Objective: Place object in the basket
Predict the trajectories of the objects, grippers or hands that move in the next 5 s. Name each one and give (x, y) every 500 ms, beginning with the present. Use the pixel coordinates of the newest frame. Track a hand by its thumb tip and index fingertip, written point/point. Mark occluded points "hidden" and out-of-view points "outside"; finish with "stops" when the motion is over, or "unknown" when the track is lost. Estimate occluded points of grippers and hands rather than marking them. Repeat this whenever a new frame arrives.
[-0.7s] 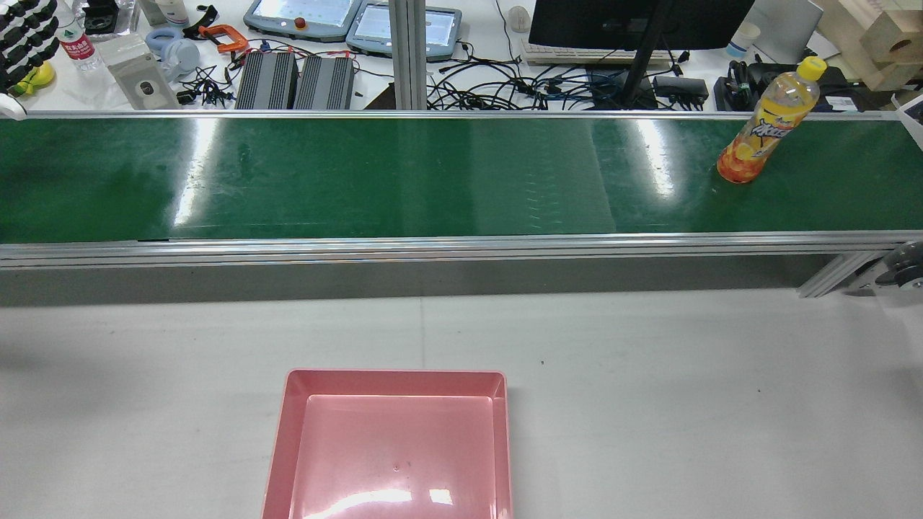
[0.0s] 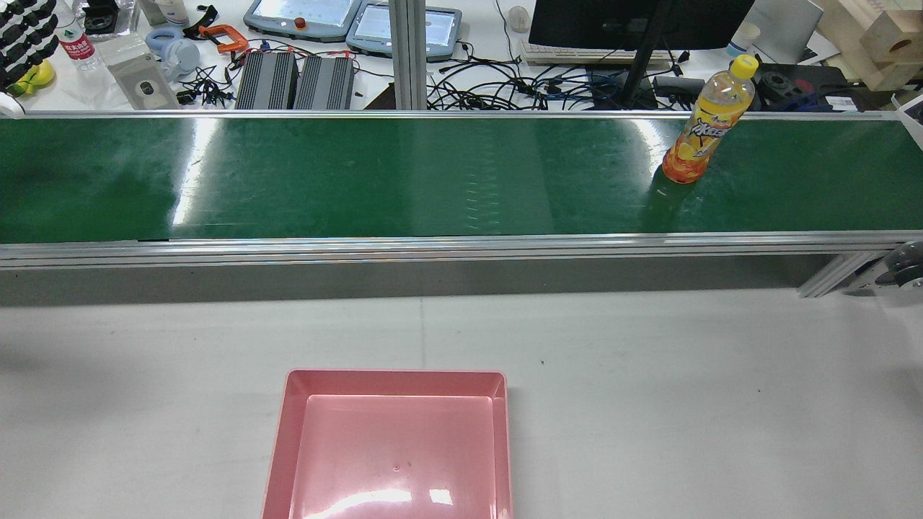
orange drink bottle with yellow cap: (710, 123) (669, 121) (627, 121) (586, 121) (544, 121) (501, 121) (458, 120) (415, 120) (371, 120) (327, 119) (282, 118)
five-fingered robot hand: (23, 117)/(52, 0) (24, 118)/(53, 0) (38, 125)/(67, 6) (56, 134)/(85, 13) (71, 141)/(99, 19) (46, 132)/(57, 17) (67, 140)/(70, 22) (108, 144)/(113, 26) (152, 147)/(160, 34) (182, 146)/(193, 36) (185, 142)/(199, 29)

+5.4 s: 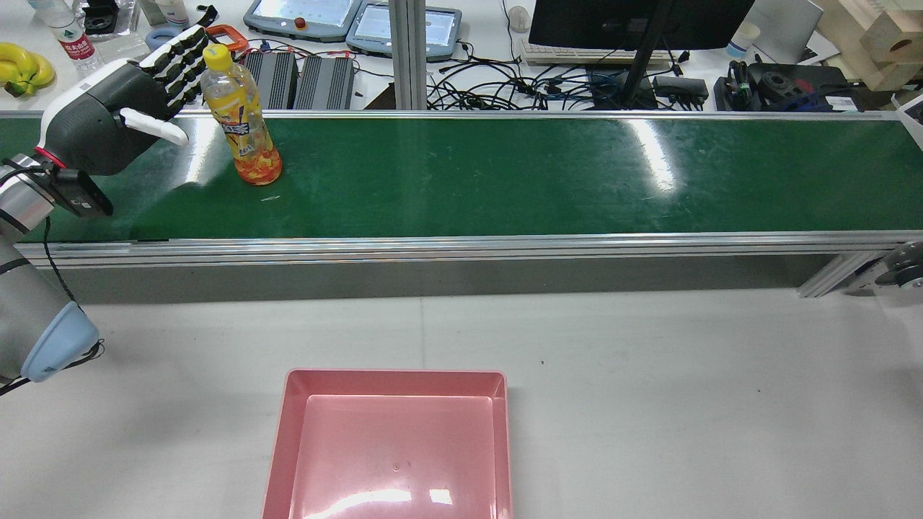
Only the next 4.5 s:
orange drink bottle with yellow cap: (241, 118) (197, 118) (166, 118) (163, 118) (182, 131) (256, 218) (329, 330) (354, 393) (363, 428) (424, 493)
five-fingered robot hand: (185, 140)/(202, 27) (181, 138)/(203, 26) (156, 117)/(182, 64) (155, 106)/(185, 66) (174, 116)/(209, 74) (254, 216)/(295, 174) (335, 344)/(377, 301) (361, 435)/(420, 365) (360, 500)/(452, 381) (359, 518)/(479, 320)

